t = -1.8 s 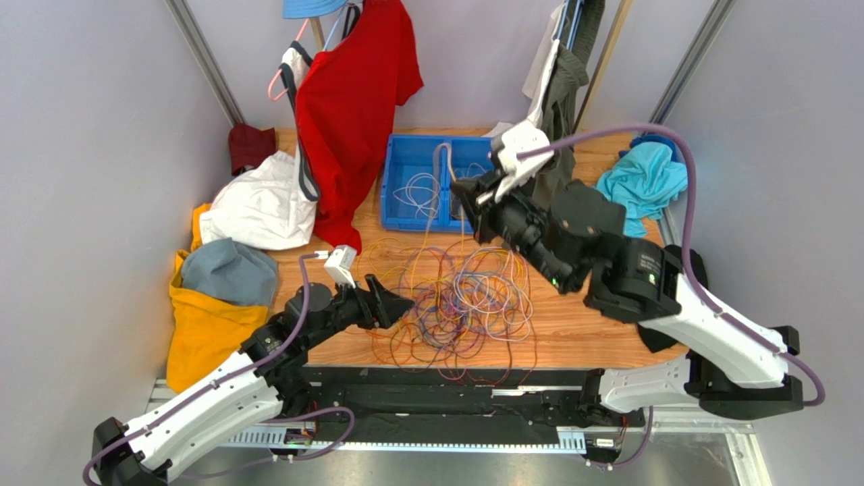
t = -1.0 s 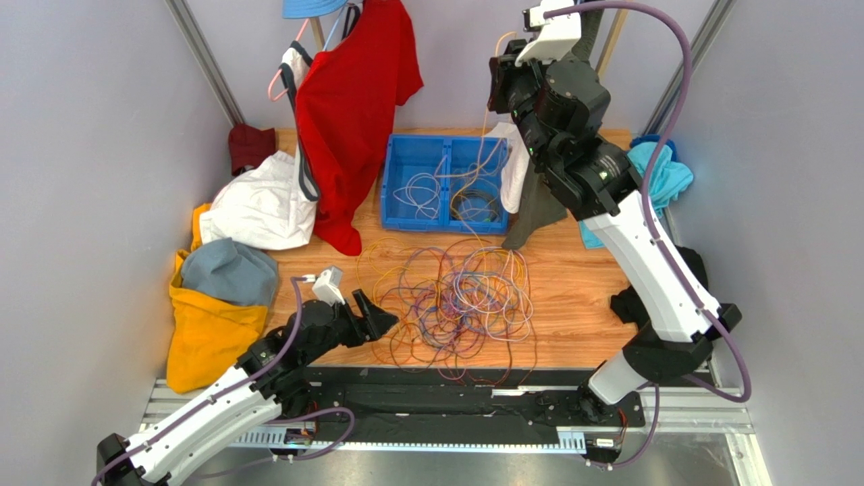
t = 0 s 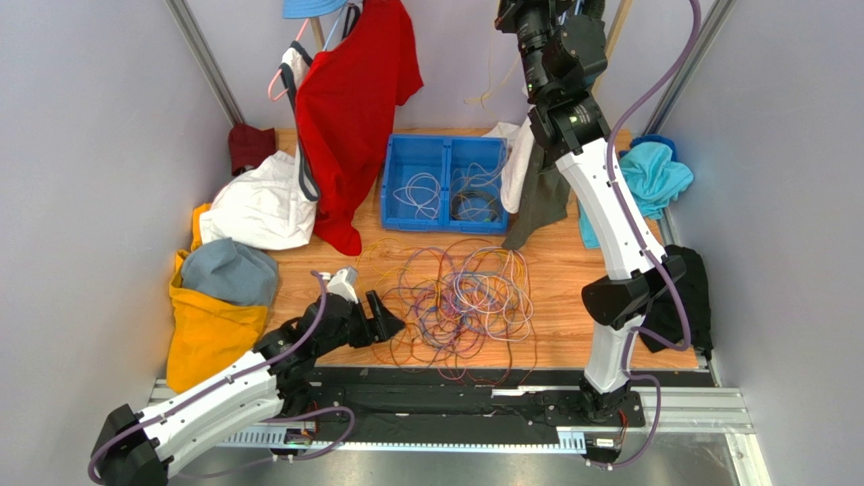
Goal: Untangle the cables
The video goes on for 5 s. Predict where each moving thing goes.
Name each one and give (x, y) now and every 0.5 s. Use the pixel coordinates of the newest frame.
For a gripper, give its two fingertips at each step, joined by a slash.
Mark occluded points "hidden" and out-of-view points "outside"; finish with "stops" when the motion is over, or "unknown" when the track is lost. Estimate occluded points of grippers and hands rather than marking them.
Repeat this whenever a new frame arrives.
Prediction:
pale yellow cable: (497, 74) (483, 128) (477, 169) (473, 198) (473, 206) stops
white cable: (489, 297) (489, 297) (489, 297) (489, 297) (489, 297) (489, 297) (489, 297) (488, 297) (476, 288) (438, 290) (422, 308)
robot's left gripper: (381, 329)/(403, 324) (383, 327)/(406, 322) (387, 325)/(409, 320) (388, 326)/(408, 322) (386, 328)/(407, 324) (385, 329)/(406, 324) (389, 329)/(410, 324) (389, 329)/(411, 323) (387, 316)/(407, 311) (379, 297)/(398, 299) (361, 285)/(382, 289)
robot's right gripper: outside (485, 55)/(485, 55) (475, 108)/(475, 108) (472, 167)/(476, 167) (467, 175)/(492, 174) (459, 199)/(487, 195) (495, 272)/(520, 270) (512, 275)/(515, 274) (474, 249)/(474, 249) (400, 229)/(400, 229) (429, 234)/(429, 234)

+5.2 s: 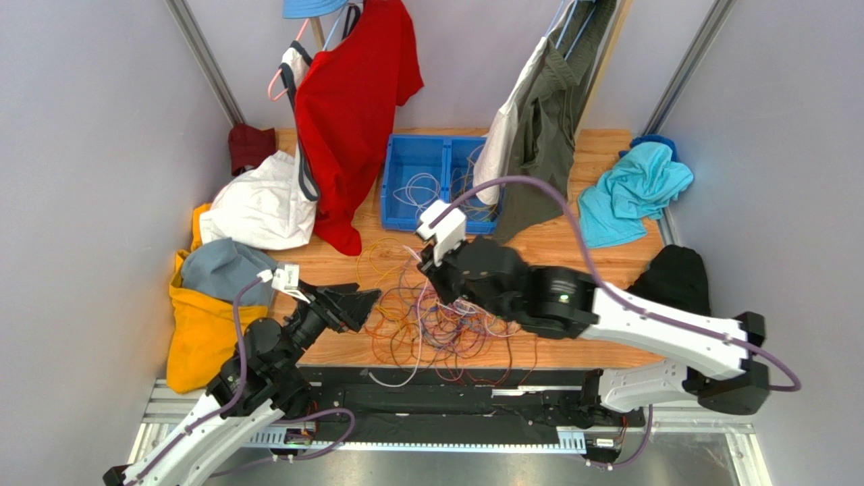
white cable: (427, 316) (423, 311) (427, 306) (427, 306) (427, 306) (425, 306) (424, 305) (416, 281) (408, 278) (409, 279) (401, 274)
robot's left gripper: (358, 284)/(380, 289) (412, 308)/(429, 318) (444, 313)/(461, 326) (403, 270)/(426, 286) (419, 283)/(446, 301) (448, 273)/(472, 294) (453, 278)/(453, 278) (421, 233)/(421, 233) (425, 230)/(425, 230) (424, 233)/(424, 233) (417, 222)/(417, 222)
robot's right gripper: (421, 262)/(421, 262) (422, 253)/(422, 253) (431, 250)/(431, 250) (440, 254)/(440, 254) (436, 255)/(436, 255) (428, 256)/(428, 256) (444, 271)/(457, 260) (469, 296)/(491, 281) (444, 296)/(466, 279) (433, 282)/(456, 268) (438, 303)/(452, 290)

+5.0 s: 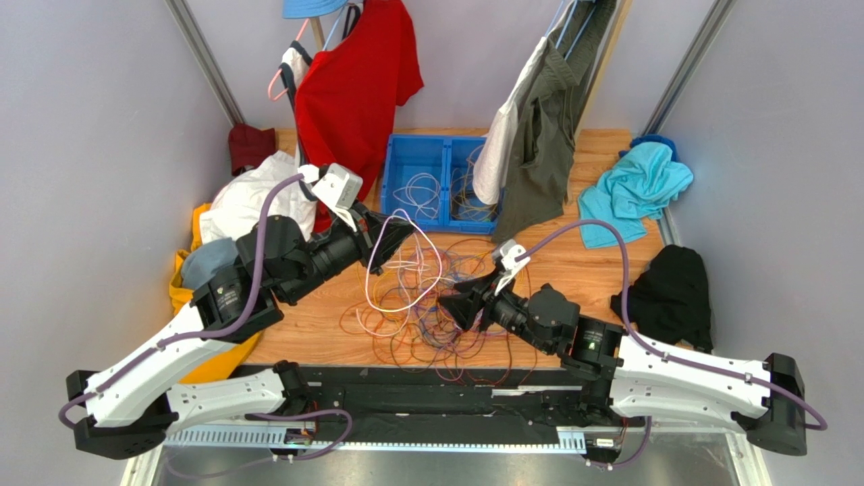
white cable: (401, 274) (395, 260) (399, 260) (397, 255) (359, 225) (401, 207) (421, 170) (428, 141) (428, 143) (431, 176) (434, 181)
robot's left gripper: (417, 223)/(417, 223) (414, 198)/(414, 198) (421, 203)/(421, 203) (415, 204)/(415, 204) (369, 152)/(369, 152) (410, 150)/(410, 150) (437, 119)/(437, 119) (435, 102)/(435, 102) (438, 89)/(438, 89) (423, 150)/(431, 149) (393, 159)/(418, 154)
robot's right gripper: (439, 298)/(454, 286) (432, 319)/(446, 305) (408, 292)/(427, 273) (424, 281)/(424, 281) (471, 316)/(471, 316) (457, 315)/(480, 305) (478, 308)/(498, 300) (489, 309)/(509, 300) stops

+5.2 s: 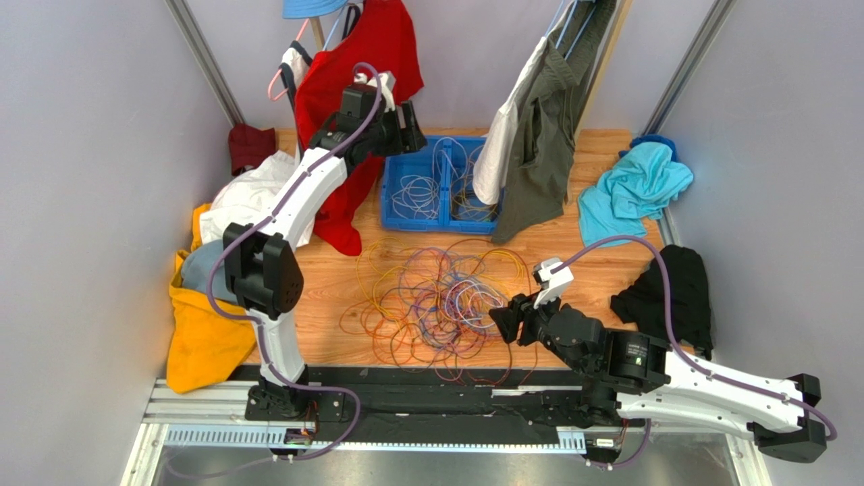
robot's left gripper: (403, 147)/(428, 143) (437, 156)/(458, 152) (440, 148)/(459, 142) (442, 151)/(457, 145) (437, 163)/(452, 157) (439, 160)/(447, 157) (436, 161)/(444, 157) (434, 158)/(446, 153) (436, 154)/(444, 150) (434, 154)/(444, 150) (442, 170)/(468, 166)

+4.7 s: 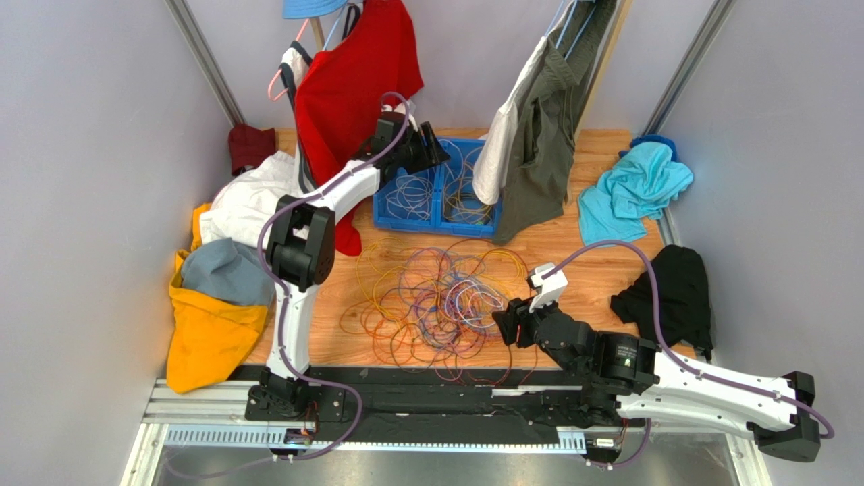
robot's left gripper: (435, 164)/(451, 158) (440, 177)/(471, 176) (425, 139)/(459, 135) (421, 150)/(443, 142) (435, 153)/(453, 144) (435, 146)/(447, 140) (442, 144)/(442, 144) (434, 168)/(434, 168) (433, 143)/(448, 136) (465, 185)/(497, 177) (456, 173)/(490, 167)

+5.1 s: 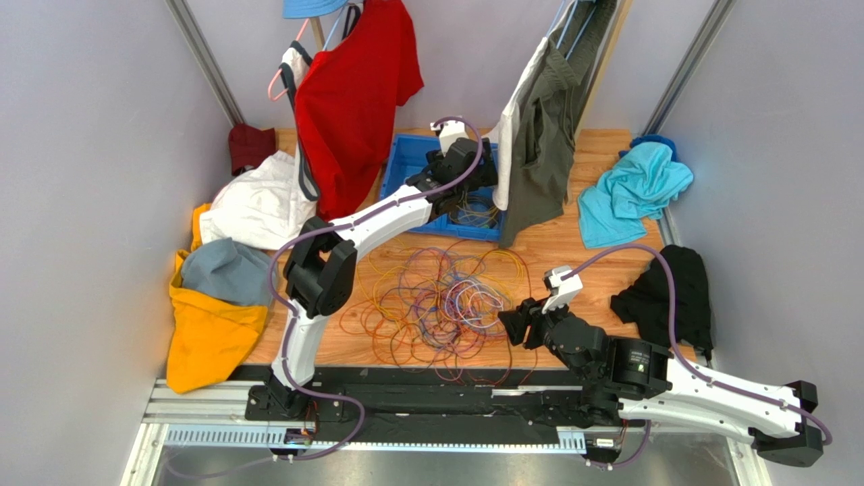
robot's left gripper: (458, 177)/(491, 170) (464, 189)/(492, 170) (454, 185)/(481, 166) (452, 178)/(473, 164) (454, 179)/(458, 177) (458, 154)/(458, 154) (472, 132)/(472, 132) (449, 163)/(474, 152) (441, 157)/(458, 148) (450, 174)/(465, 164) (447, 177)/(461, 166)

